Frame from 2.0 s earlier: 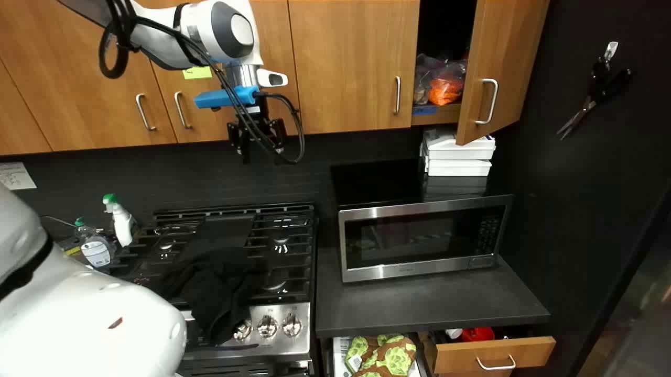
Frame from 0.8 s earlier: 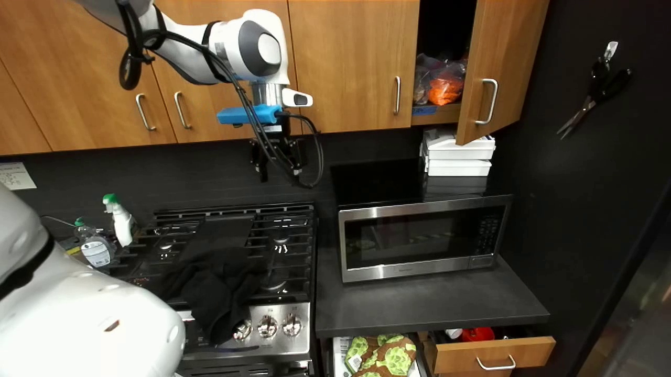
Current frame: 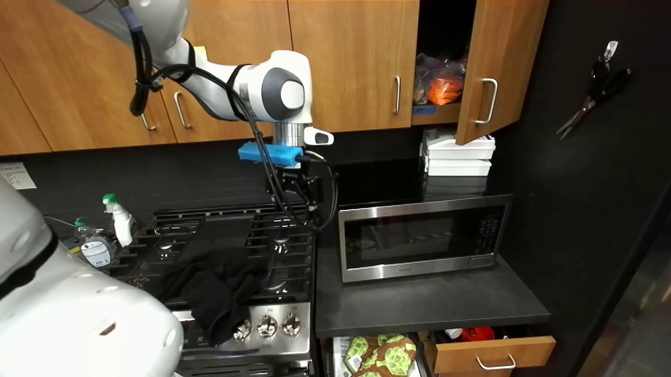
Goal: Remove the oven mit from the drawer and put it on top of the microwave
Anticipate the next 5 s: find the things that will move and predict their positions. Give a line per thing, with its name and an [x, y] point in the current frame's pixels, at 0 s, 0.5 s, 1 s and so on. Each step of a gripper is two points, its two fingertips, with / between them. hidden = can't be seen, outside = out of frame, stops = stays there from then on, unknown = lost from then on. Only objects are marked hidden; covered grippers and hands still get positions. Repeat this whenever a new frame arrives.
gripper: [309, 219]/[281, 212] [315, 224]/[290, 215] [332, 234]/[312, 222] [330, 246]/[319, 230] [330, 243]/[319, 228] [345, 260]/[336, 244] [367, 293]/[359, 273] [364, 320]/[360, 300] [361, 334]/[359, 312] [361, 373]/[362, 347] outside/[370, 373]

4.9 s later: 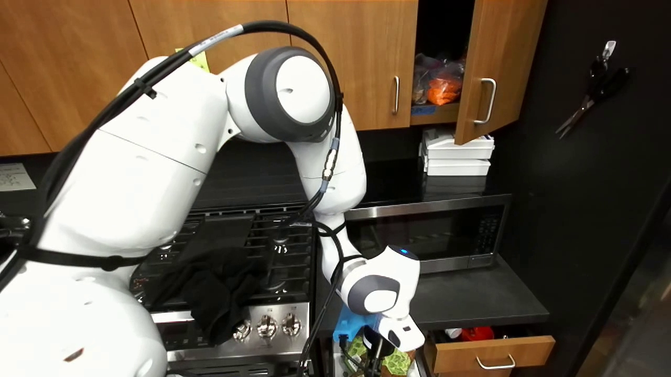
gripper: outside/[369, 372] outside/[370, 372] outside/[371, 371] outside/[378, 371] outside outside outside outside stops

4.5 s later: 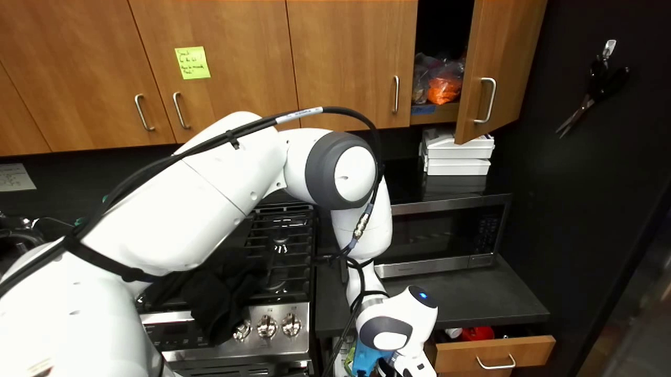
gripper: outside outside outside outside outside outside/[413, 373] outside outside outside outside outside/[384, 373]

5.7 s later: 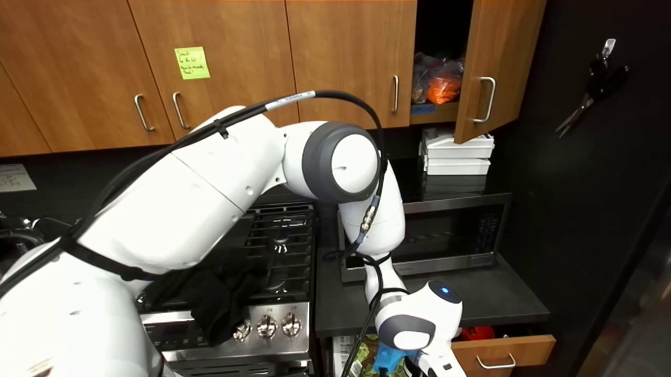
gripper: outside outside outside outside outside outside outside outside outside outside [403, 332]/[403, 329]

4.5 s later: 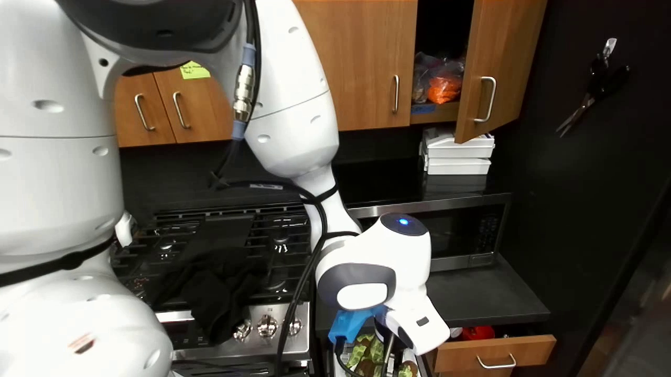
green and brown patterned oven mitt: [383, 358] [384, 349] [393, 354] [415, 351] [461, 324] [486, 287] [472, 248] [441, 210] [406, 182] [369, 184] [348, 185]
gripper: outside/[393, 376] [402, 331]/[402, 327] [402, 338]/[402, 335] [423, 338]/[422, 334] [474, 289]/[473, 286] [487, 239]/[485, 237] [474, 207]/[471, 205] [449, 154]/[446, 154] [398, 149]/[396, 148] [367, 151]/[365, 150] [347, 160]/[345, 159]

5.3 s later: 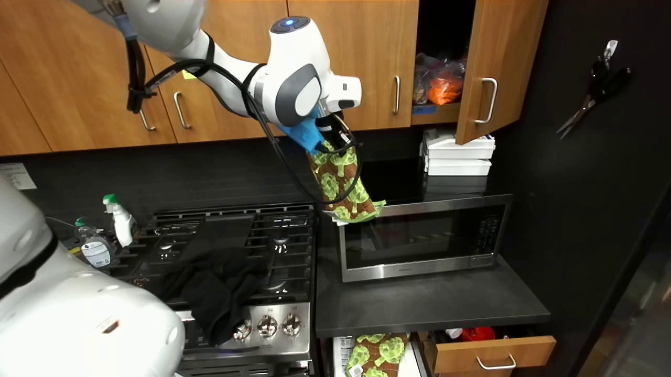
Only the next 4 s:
green and brown patterned oven mitt: [341, 182] [356, 154] [355, 162] [353, 169] [353, 175] [350, 191] [345, 196] stops
gripper: [343, 154]/[341, 153] [357, 124]/[355, 123] [355, 134]/[353, 133] [354, 141]/[350, 139] [356, 143]/[348, 138] [356, 143]/[348, 138] [356, 143]/[348, 138] [356, 143]/[348, 138] [357, 148]/[347, 142]

